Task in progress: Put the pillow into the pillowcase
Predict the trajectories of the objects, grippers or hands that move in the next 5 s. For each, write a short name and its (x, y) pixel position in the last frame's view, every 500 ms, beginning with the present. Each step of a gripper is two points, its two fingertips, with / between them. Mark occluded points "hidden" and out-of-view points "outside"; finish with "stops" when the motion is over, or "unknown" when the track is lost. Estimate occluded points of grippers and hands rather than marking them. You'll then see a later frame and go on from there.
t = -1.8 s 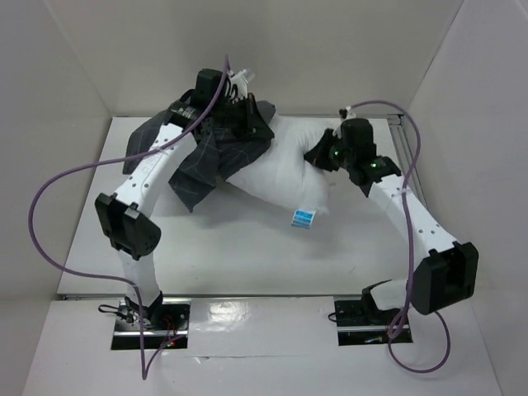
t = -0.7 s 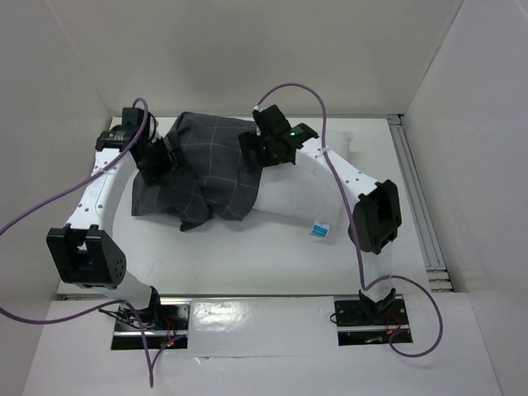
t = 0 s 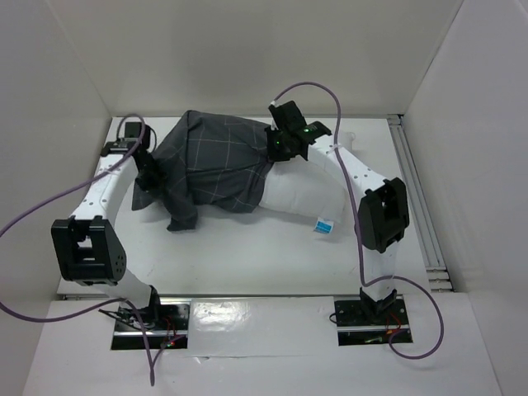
white pillow: (267, 168) (270, 172) (271, 173) (271, 173) (271, 173) (268, 171) (250, 156) (256, 175) (258, 195) (250, 185) (247, 182)
dark grey checked pillowcase: (205, 166) (198, 159) (194, 170) (191, 171) (191, 171) (192, 170) (199, 161) (189, 177) (186, 191) (172, 183) (173, 174)
robot's left gripper: (161, 189)/(161, 189) (114, 108)/(133, 92) (197, 154)/(221, 151) (243, 223)/(267, 231) (243, 222)/(263, 229) (244, 208)/(244, 208) (291, 142)/(291, 142) (272, 141)/(272, 141) (269, 150)/(269, 150) (239, 130)/(259, 129) (223, 148)/(250, 150)
robot's right gripper: (270, 159)/(270, 159) (281, 163)/(282, 163) (329, 142)/(357, 149) (343, 189)/(366, 202) (344, 188)/(366, 201) (346, 187)/(367, 199) (317, 154)/(317, 154) (326, 168)/(326, 168) (330, 208)/(330, 208) (342, 157)/(358, 172) (343, 162)/(364, 174)

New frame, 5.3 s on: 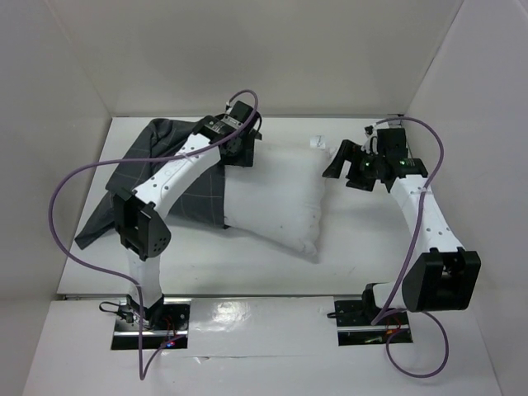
white pillow: (246, 188) (246, 188) (246, 184) (244, 163) (244, 160) (238, 161) (236, 162) (236, 162) (243, 175) (254, 198) (253, 191)
dark grey checked pillowcase: (169, 177) (169, 177) (175, 170) (206, 133) (195, 128) (181, 144) (175, 152) (175, 152) (184, 173) (197, 203) (192, 180)
robot's left gripper: (220, 162)/(243, 164) (209, 161)/(228, 162) (234, 158)/(234, 158) (302, 144)/(302, 144) (249, 156)/(271, 159) (200, 224)/(227, 226) (200, 227)/(223, 223) (207, 219)/(208, 219) (260, 204)/(260, 204) (275, 145)/(275, 145) (276, 128)/(280, 128)
robot's right gripper: (324, 174)/(346, 183) (317, 189)/(337, 199) (305, 192)/(305, 192) (289, 190)/(289, 190) (294, 176)/(294, 176) (293, 168)/(293, 168) (293, 166)/(293, 166) (294, 167)/(294, 167) (299, 161)/(299, 161) (316, 165)/(316, 165) (330, 193)/(330, 193)

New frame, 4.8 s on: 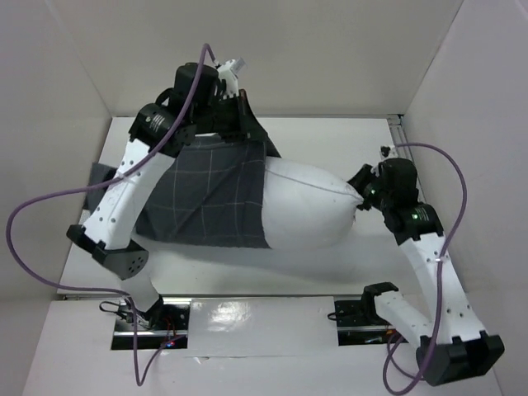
white pillow: (256, 196) (249, 185) (247, 183) (246, 182) (245, 176) (243, 173) (230, 173) (222, 170) stops
dark grey checked pillowcase: (194, 190) (191, 171) (190, 169) (189, 167) (193, 165) (214, 167) (194, 168) (183, 165) stops
robot's left gripper: (268, 134)/(268, 134) (254, 133)/(277, 132) (234, 148)/(261, 154) (225, 166)/(244, 170) (263, 147)/(263, 147) (310, 165)/(310, 165) (268, 175)/(278, 177) (226, 231)/(254, 232) (216, 226)/(240, 222) (236, 217)/(236, 217) (244, 212)/(244, 212)
robot's right gripper: (334, 190)/(334, 190) (329, 174)/(343, 184) (336, 154)/(355, 165) (301, 187)/(320, 194) (297, 174)/(297, 174) (287, 181)/(287, 181) (279, 176)/(279, 176) (274, 169)/(274, 169) (273, 167)/(273, 167) (275, 167)/(289, 180) (288, 200)/(302, 204)

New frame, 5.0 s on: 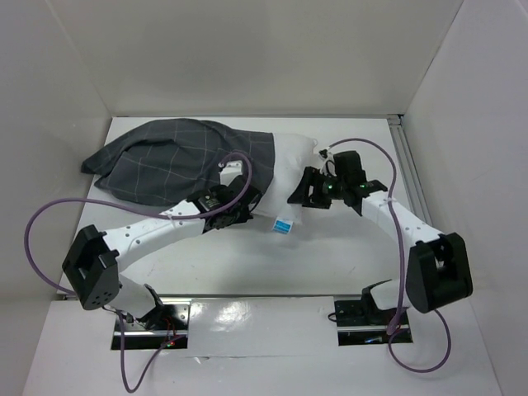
white pillow: (224, 170) (219, 164) (233, 196) (241, 207) (229, 208) (232, 197) (239, 170) (237, 167) stops
dark grey checked pillowcase: (183, 164) (182, 164) (198, 198) (201, 199) (189, 197) (192, 190) (208, 171) (225, 160) (220, 155) (216, 151) (216, 151)
robot's left gripper: (244, 212)/(244, 212) (299, 161)/(299, 161) (292, 142)/(292, 142) (266, 148)/(289, 149) (255, 178)/(281, 184) (260, 195)/(260, 195) (302, 116)/(302, 116) (332, 160)/(332, 160) (303, 163)/(323, 165) (245, 220)/(269, 228) (243, 226)/(262, 232)
robot's right gripper: (288, 200)/(301, 204) (274, 167)/(274, 167) (298, 175)/(298, 175) (302, 179)/(316, 188) (317, 176)/(333, 186) (292, 223)/(306, 226) (309, 131)/(309, 131) (279, 186)/(279, 186) (278, 180)/(287, 189) (306, 179)/(322, 191) (305, 204)/(322, 214)

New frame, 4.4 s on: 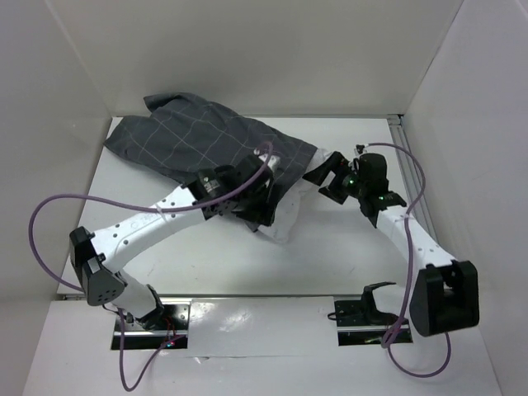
white pillow: (235, 165) (235, 165) (236, 165) (236, 165) (234, 162) (226, 159) (225, 160) (237, 159) (248, 159) stops
dark grey checked pillowcase: (216, 151) (216, 151) (216, 151) (216, 151) (212, 151) (199, 152) (198, 155) (215, 151) (233, 147) (239, 145) (239, 145)
robot's left gripper: (252, 211)/(273, 219) (241, 231)/(261, 238) (246, 220)/(252, 222) (243, 220)/(243, 220) (246, 206)/(246, 206) (305, 119)/(305, 119) (296, 125)/(296, 125) (293, 123)/(310, 121) (284, 140)/(302, 147) (267, 207)/(289, 218) (269, 210)/(280, 214)
robot's right gripper: (304, 176)/(319, 189) (305, 202)/(323, 211) (302, 206)/(318, 215) (299, 209)/(315, 217) (278, 210)/(279, 211) (277, 120)/(277, 120) (286, 157)/(286, 157) (313, 171)/(313, 171) (331, 153)/(343, 168) (335, 179)/(349, 194) (314, 195)/(330, 205)

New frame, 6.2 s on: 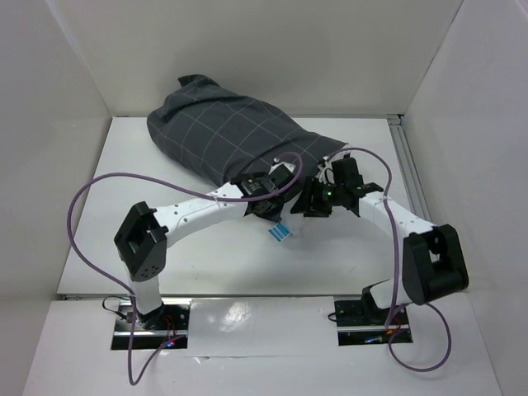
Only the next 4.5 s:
white pillow: (252, 158) (255, 146) (247, 147) (237, 160) (236, 173) (235, 183) stops
dark grey checked pillowcase: (239, 145) (242, 139) (233, 147) (216, 160) (211, 171) (217, 182) stops
robot's left gripper: (272, 215)/(272, 215) (287, 190)/(287, 190) (308, 188)/(308, 188) (334, 159)/(334, 159) (306, 182)/(322, 183) (279, 149)/(297, 149) (284, 159)/(302, 161) (277, 158)/(296, 161) (277, 158)/(297, 162) (284, 160)/(305, 165)
robot's right gripper: (291, 211)/(302, 214) (324, 147)/(324, 147) (279, 170)/(279, 170) (279, 157)/(279, 157) (290, 175)/(300, 184) (317, 184)/(327, 191) (313, 155)/(324, 165) (297, 146)/(303, 151) (302, 146)/(302, 146) (301, 139)/(301, 139)

